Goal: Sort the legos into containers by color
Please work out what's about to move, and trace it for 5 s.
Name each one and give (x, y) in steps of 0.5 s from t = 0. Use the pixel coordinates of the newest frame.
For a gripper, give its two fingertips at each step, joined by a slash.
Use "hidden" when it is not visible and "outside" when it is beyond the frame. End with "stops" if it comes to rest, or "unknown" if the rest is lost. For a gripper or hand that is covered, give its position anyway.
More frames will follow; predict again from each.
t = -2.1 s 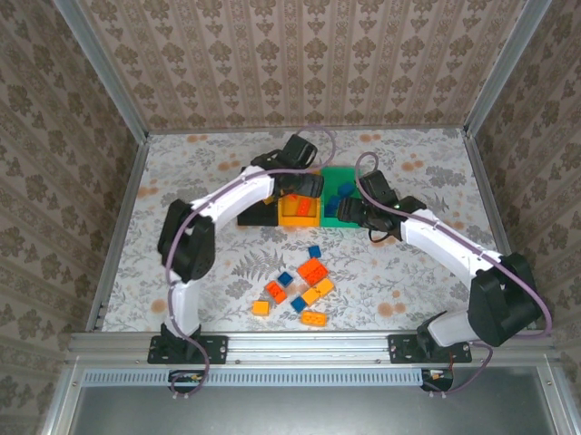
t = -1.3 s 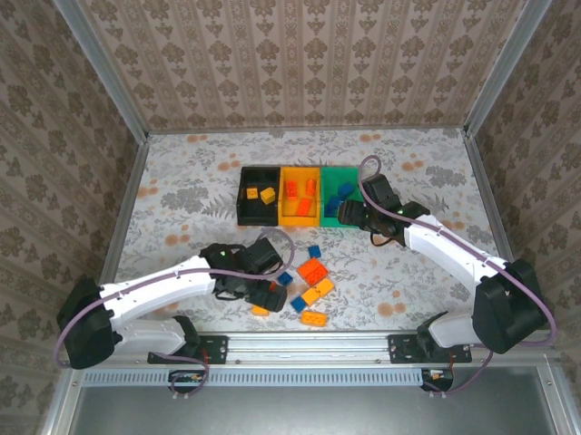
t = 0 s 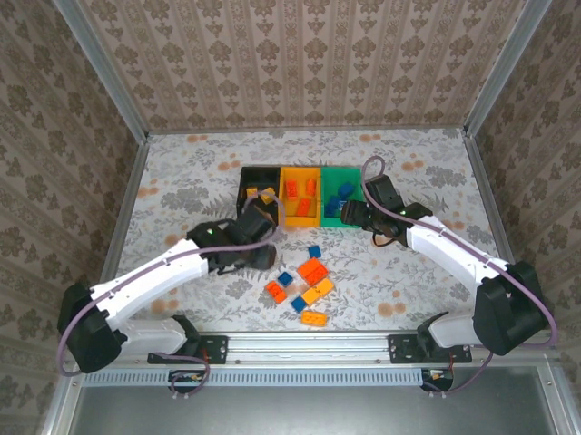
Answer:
small yellow brick: hidden hidden (264, 197) hidden (262, 208) stops
red-orange brick: (275, 292) (275, 292) (275, 292) (275, 292) hidden hidden hidden hidden hidden hidden (305, 203)
robot's left gripper: (254, 254)/(268, 257) (252, 184)/(265, 184) (251, 181)/(278, 180) (264, 239)/(295, 249) (260, 283)/(289, 295) (264, 285)/(286, 293) (250, 294)/(269, 301) (257, 293)/(267, 297) (285, 212)/(295, 214) (291, 184)/(309, 187) (274, 191)/(306, 197)
robot's right gripper: (348, 213)/(371, 218) (349, 213)/(372, 218) (350, 213)/(373, 218) (350, 214)/(373, 220) (349, 215)/(373, 221) (349, 215)/(373, 221) (348, 215)/(372, 221) (349, 216)/(372, 221) (350, 215)/(373, 220) (351, 215)/(375, 221) (319, 241)/(342, 238)

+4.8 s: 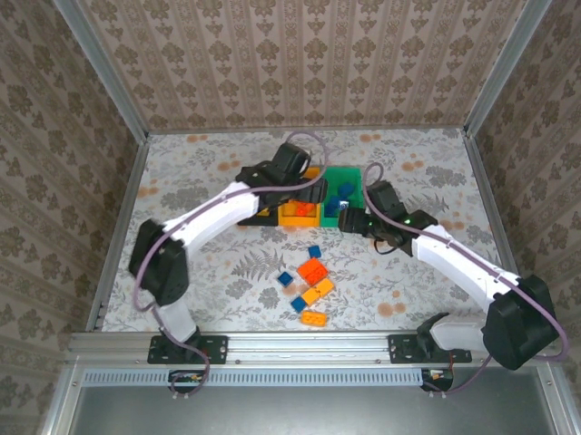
small blue brick: (285, 279) hidden hidden hidden hidden (341, 205) stops
robot's left gripper: (290, 183)/(320, 188) (230, 226)/(263, 227) (204, 242)/(237, 236) (204, 242)/(237, 237) (238, 238)/(270, 237) (267, 242)/(297, 247) (304, 238)/(329, 248) (305, 247)/(320, 254) (308, 245)/(319, 250) (330, 187)/(342, 191) (325, 178)/(350, 186)
robot's right gripper: (344, 220)/(367, 224) (282, 272)/(302, 260) (278, 282)/(291, 270) (284, 277)/(291, 271) (332, 203)/(341, 202) (329, 190)/(352, 192) (342, 200)/(367, 203) (352, 199)/(378, 203) (357, 198)/(383, 203) (376, 202)/(401, 211) (376, 203)/(402, 212)

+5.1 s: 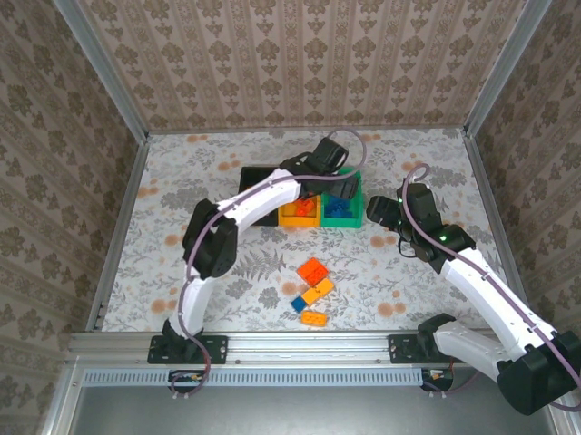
small yellow brick: (324, 286) (324, 286) (324, 286) (324, 286) (324, 286) hidden hidden hidden hidden (253, 202) (253, 202)
robot's left gripper: (322, 179)/(350, 187) (287, 195)/(319, 207) (239, 240)/(271, 246) (232, 245)/(265, 249) (231, 244)/(264, 248) (232, 245)/(265, 248) (232, 246)/(264, 248) (222, 246)/(256, 247) (218, 252)/(251, 252) (215, 256)/(248, 256) (236, 250)/(268, 253)
robot's right gripper: (375, 204)/(401, 212) (346, 221)/(371, 224) (314, 276)/(337, 266) (317, 285)/(335, 276) (328, 280)/(344, 273) (330, 284)/(352, 276) (336, 278)/(348, 274) (293, 214)/(306, 211) (246, 188)/(257, 186) (241, 186)/(263, 183) (284, 204)/(308, 201)

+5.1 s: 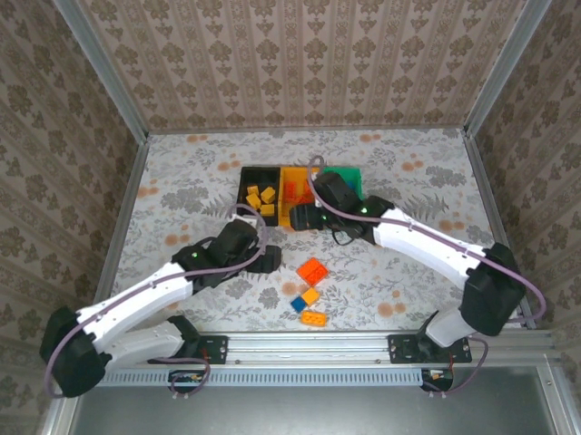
small yellow brick: (310, 296) (310, 296) hidden hidden hidden hidden hidden (253, 197) stops
robot's left gripper: (243, 249)/(274, 253) (262, 255)/(293, 263) (245, 256)/(276, 260) (241, 256)/(272, 261) (239, 255)/(270, 259) (219, 260)/(252, 260) (217, 263)/(250, 263) (244, 259)/(275, 265) (281, 252)/(306, 264) (278, 252)/(298, 261) (266, 255)/(292, 266)
robot's right gripper: (295, 216)/(319, 212) (313, 269)/(337, 261) (303, 302)/(322, 288) (304, 298)/(319, 288) (313, 292)/(324, 286) (264, 211)/(275, 207) (240, 188)/(259, 183) (265, 195)/(288, 190) (318, 213)/(343, 211) (333, 207)/(359, 207) (334, 207)/(359, 207)

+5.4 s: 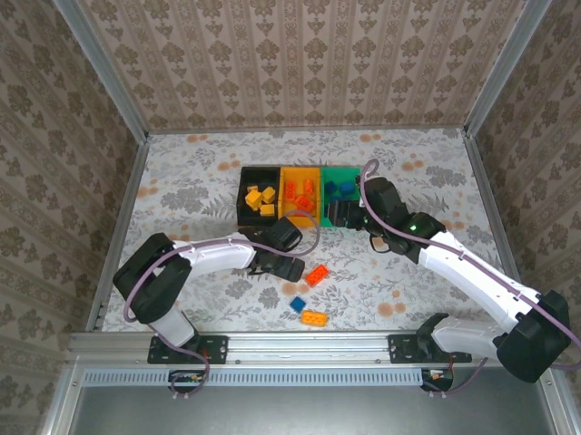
red-orange brick: (316, 275) (316, 275) (316, 275) (316, 275) (316, 275) hidden hidden hidden hidden hidden (305, 205)
robot's left gripper: (269, 261)/(294, 271) (272, 260)/(290, 268) (284, 200)/(304, 204) (287, 185)/(317, 192) (254, 207)/(287, 211) (238, 231)/(270, 232) (231, 236)/(264, 236) (225, 258)/(257, 257) (228, 263)/(259, 262) (225, 258)/(257, 256) (222, 256)/(253, 253)
robot's right gripper: (335, 207)/(360, 208) (337, 206)/(362, 207) (344, 208)/(369, 211) (337, 223)/(362, 223) (304, 277)/(332, 265) (305, 280)/(329, 267) (307, 272)/(325, 262) (286, 197)/(305, 193) (275, 181)/(303, 178) (299, 238)/(326, 229) (303, 314)/(323, 291)

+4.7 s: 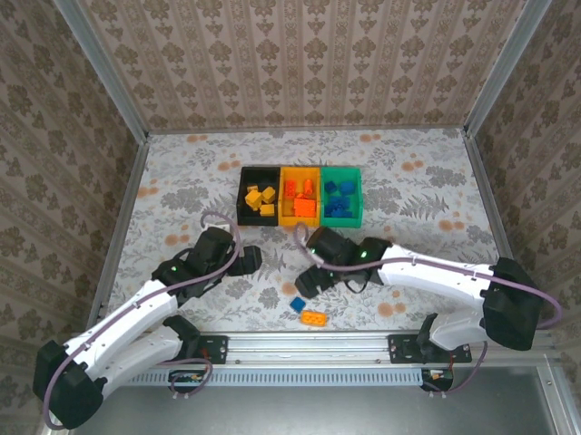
long yellow brick: (313, 318) hidden hidden hidden hidden hidden hidden hidden (261, 191) stops
small blue brick: (298, 304) (298, 304) (298, 304) (298, 304) (298, 304) (298, 304) hidden hidden hidden (310, 289) hidden
robot's left gripper: (223, 256)/(255, 254) (221, 256)/(252, 252) (221, 256)/(252, 252) (221, 256)/(252, 252) (222, 258)/(252, 254) (223, 260)/(253, 256) (226, 264)/(257, 260) (276, 265)/(302, 278) (288, 288)/(307, 304) (286, 286)/(308, 305) (293, 282)/(311, 299)
robot's right gripper: (303, 284)/(326, 267) (306, 325)/(323, 300) (310, 327)/(321, 308) (316, 317)/(322, 308) (299, 251)/(307, 246) (252, 189)/(260, 187) (244, 176)/(268, 173) (288, 196)/(314, 193) (324, 208)/(352, 208) (332, 202)/(360, 204) (337, 197)/(366, 200)

